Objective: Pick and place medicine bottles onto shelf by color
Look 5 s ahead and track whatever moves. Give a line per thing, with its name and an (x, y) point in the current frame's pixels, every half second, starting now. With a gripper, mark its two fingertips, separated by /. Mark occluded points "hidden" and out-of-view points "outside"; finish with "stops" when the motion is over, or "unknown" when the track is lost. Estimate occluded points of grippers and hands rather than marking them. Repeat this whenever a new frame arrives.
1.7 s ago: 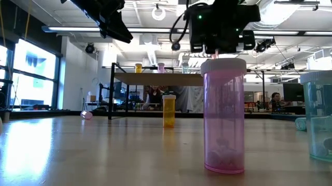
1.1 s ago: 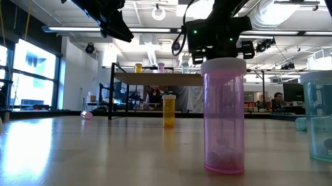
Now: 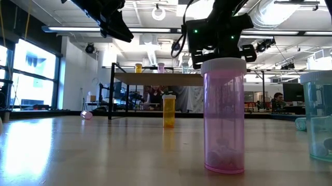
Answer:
robot's right gripper: (213, 72)/(223, 71) (213, 68)/(223, 66) (213, 66)/(224, 65) (214, 62)/(224, 61) (216, 50)/(226, 50) (218, 24)/(227, 24) (225, 32)/(229, 38) (227, 48)/(226, 55) (224, 56)/(222, 61) (223, 63)/(222, 67) (220, 67)/(219, 70)

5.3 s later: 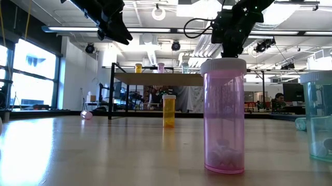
robot's left gripper: (129, 44)/(133, 40) (129, 44)/(132, 40) (129, 44)/(133, 40) (126, 47)/(128, 42) (120, 45)/(123, 35) (139, 32)/(141, 16) (161, 49)/(166, 37) (169, 77)/(173, 70) (172, 94)/(176, 91) (176, 106)/(180, 105) (177, 106)/(179, 105)
robot's right gripper: (219, 69)/(219, 72) (220, 57)/(221, 61) (220, 39)/(223, 47) (231, 30)/(237, 39) (254, 39)/(257, 46) (262, 45)/(262, 50) (247, 52)/(250, 54) (235, 51)/(240, 55) (234, 51)/(239, 55) stops

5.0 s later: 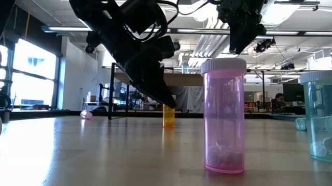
orange pill bottle: (169, 111) (167, 97) (148, 54) (135, 38) (135, 52) (134, 66) stops
robot's left gripper: (177, 106)/(179, 105) (175, 93)/(177, 92) (152, 52)/(154, 48) (136, 36)/(139, 34) (136, 56)/(139, 55) (136, 63)/(139, 62) (135, 64)/(138, 63) (137, 66)/(140, 65) (136, 67)/(139, 66) (134, 67)/(141, 65) (133, 58)/(139, 56)
robot's right gripper: (232, 51)/(237, 54) (232, 51)/(237, 54) (229, 50)/(234, 54) (222, 49)/(228, 52) stops

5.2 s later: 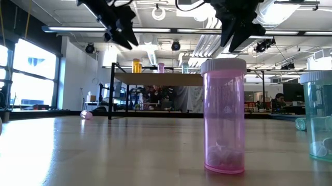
purple pill bottle: (224, 116) (224, 116) (224, 116) (224, 116) (224, 116) (224, 116) (222, 115) (216, 111) (190, 94) (147, 26) (156, 18)
robot's left gripper: (131, 48)/(137, 45) (135, 13)/outside (131, 7)/outside (126, 0)/outside outside outside (120, 1)/outside (120, 2)/outside (121, 3)/outside outside (122, 12)/(127, 3)
robot's right gripper: (223, 47)/(230, 52) (219, 32)/(224, 42) outside/(224, 3) outside outside (272, 50)/(207, 75) (265, 82)/(203, 97) (245, 83)/(213, 92) (203, 69)/(184, 79) (150, 10)/(147, 20) (158, 12)/(160, 17)

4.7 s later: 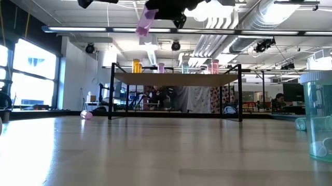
purple pill bottle: (147, 20) (162, 17) (166, 40) (161, 56) (160, 66) stops
robot's left gripper: (122, 4)/outside (122, 17)/(127, 8) (120, 21)/(126, 15) (119, 23)/(125, 18) (119, 24)/(125, 18) (119, 24)/(125, 18) (119, 24)/(125, 18) (119, 24)/(125, 18) (119, 24)/(125, 18) (121, 23)/(126, 17) (122, 22)/(127, 15)
robot's right gripper: (148, 8)/(148, 15) (161, 10)/(163, 14) (165, 32)/(167, 35) (158, 49)/(160, 51) (157, 60)/(159, 61) (159, 62)/(160, 63) (158, 61)/(160, 62) (158, 61)/(161, 63) (158, 55)/(161, 57) (163, 35)/(166, 40) (180, 30)/(182, 35)

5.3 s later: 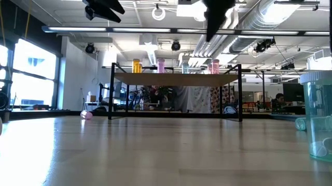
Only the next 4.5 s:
salmon pink pill bottle: (0, 126) (0, 126) (0, 126) (0, 126) (0, 126) (0, 126) (0, 126) (0, 126) hidden (21, 93)
robot's left gripper: (122, 22)/(126, 15) (123, 16)/(127, 3) (119, 15)/outside (80, 35)/(85, 11) (27, 65)/(35, 43) outside outside outside outside (37, 110)/(40, 104)
robot's right gripper: (207, 38)/(207, 41) (247, 14)/(247, 22) (258, 7)/(257, 16) (258, 9)/(258, 17) (254, 12)/(254, 18) (248, 17)/(249, 23) (247, 18)/(249, 24) (246, 18)/(248, 23) (246, 18)/(248, 23) (236, 2)/(236, 15)

